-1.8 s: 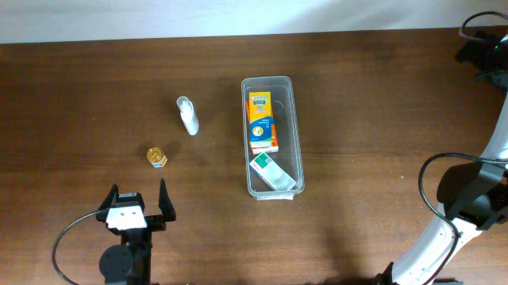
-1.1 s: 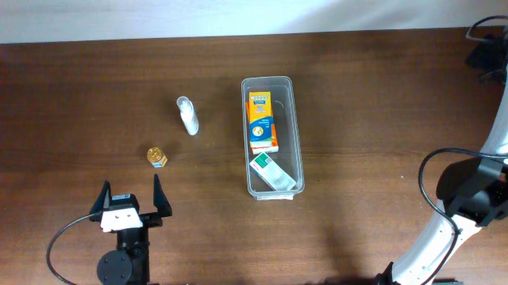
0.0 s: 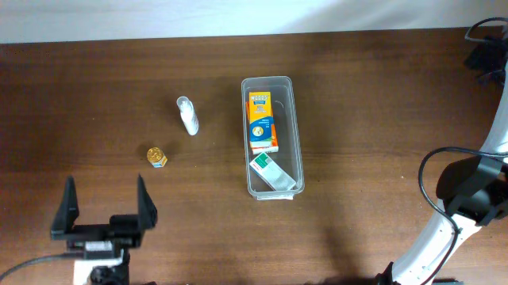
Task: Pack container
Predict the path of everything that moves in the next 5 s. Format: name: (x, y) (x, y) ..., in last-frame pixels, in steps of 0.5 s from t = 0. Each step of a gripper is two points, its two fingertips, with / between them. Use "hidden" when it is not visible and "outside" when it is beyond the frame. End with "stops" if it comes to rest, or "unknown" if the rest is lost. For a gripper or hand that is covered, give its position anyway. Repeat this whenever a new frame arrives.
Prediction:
robot's left gripper: (73, 175)/(137, 174) (97, 133)/(154, 148) (109, 69)/(154, 69) (115, 38)/(163, 40) (145, 61)/(189, 61) (165, 81)/(205, 81) (159, 101)/(197, 97) (165, 108)/(201, 106) (167, 110)/(203, 109) (168, 107)/(203, 106) (171, 107)/(203, 106)

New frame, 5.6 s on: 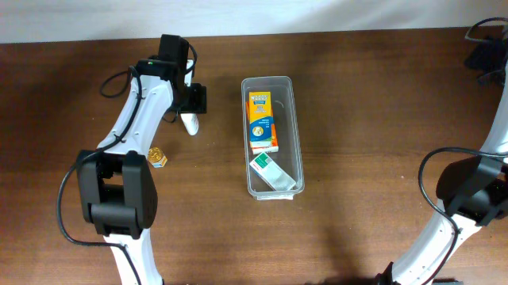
small white bottle: (187, 116) (187, 116) (187, 116) (187, 116) (189, 114) (216, 90) (249, 70) (279, 88) (278, 102) (278, 110) (279, 110)
robot's left gripper: (175, 108)/(201, 107) (176, 110)/(199, 110) (179, 112)/(196, 112) (182, 113)/(193, 113) (183, 112)/(193, 112) (186, 76)/(197, 76) (251, 66)/(262, 69) (274, 80)/(285, 82) (273, 96)/(284, 96) (273, 104)/(284, 105) (276, 103)/(286, 104)

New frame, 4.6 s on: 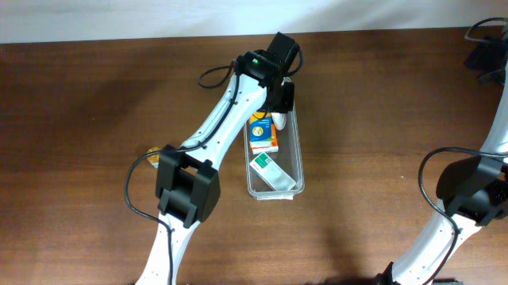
robot's left gripper: (274, 105)/(284, 106) (276, 102)/(286, 102) (272, 100)/(291, 101) (273, 61)/(302, 66) (197, 49)/(241, 53) (154, 50)/(198, 53) (135, 102)/(177, 99) (133, 151)/(171, 144) (137, 160)/(174, 155) (142, 164)/(177, 159) (143, 162)/(176, 157)

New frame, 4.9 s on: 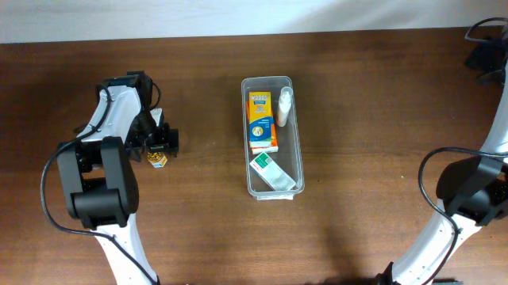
small jar with gold lid: (157, 158) (157, 158) (157, 158) (157, 158) (158, 158) (160, 150) (164, 131) (167, 112) (211, 125) (255, 138) (264, 151)
robot's left gripper: (143, 161)/(176, 157) (145, 166)/(177, 161) (147, 162)/(175, 158) (149, 163)/(173, 160) (153, 164)/(171, 162) (155, 164)/(169, 162) (160, 163)/(175, 160) (166, 113)/(181, 111) (242, 106)/(258, 111) (267, 133)/(283, 140) (265, 150)/(279, 156)

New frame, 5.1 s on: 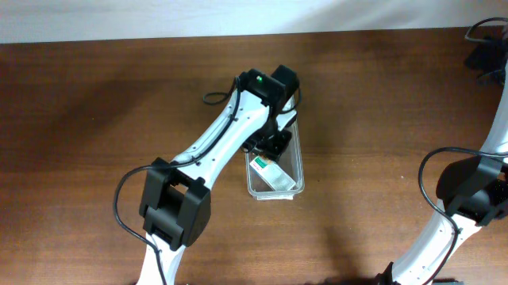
small jar with gold lid: (264, 154) (264, 160) (264, 160) (264, 160) (264, 161) (265, 162) stops
robot's left gripper: (263, 154)/(278, 160) (262, 160)/(276, 166) (262, 160)/(277, 166) (263, 160)/(277, 166) (263, 161)/(278, 167) (264, 164)/(278, 171) (262, 165)/(277, 171) stops

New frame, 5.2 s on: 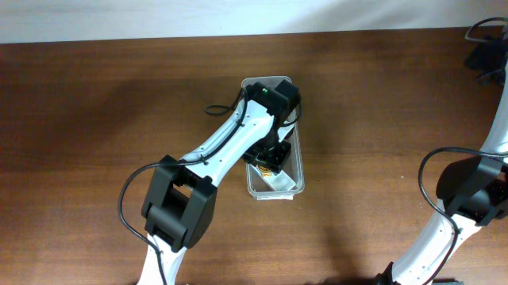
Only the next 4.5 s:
robot's left gripper: (259, 165)/(278, 173) (264, 146)/(285, 154) (230, 124)/(257, 133) (174, 106)/(216, 110) (87, 103)/(139, 93) (87, 103)/(138, 93) (69, 78)/(124, 67) (89, 112)/(137, 100) (98, 155)/(143, 142) (104, 181)/(147, 169)

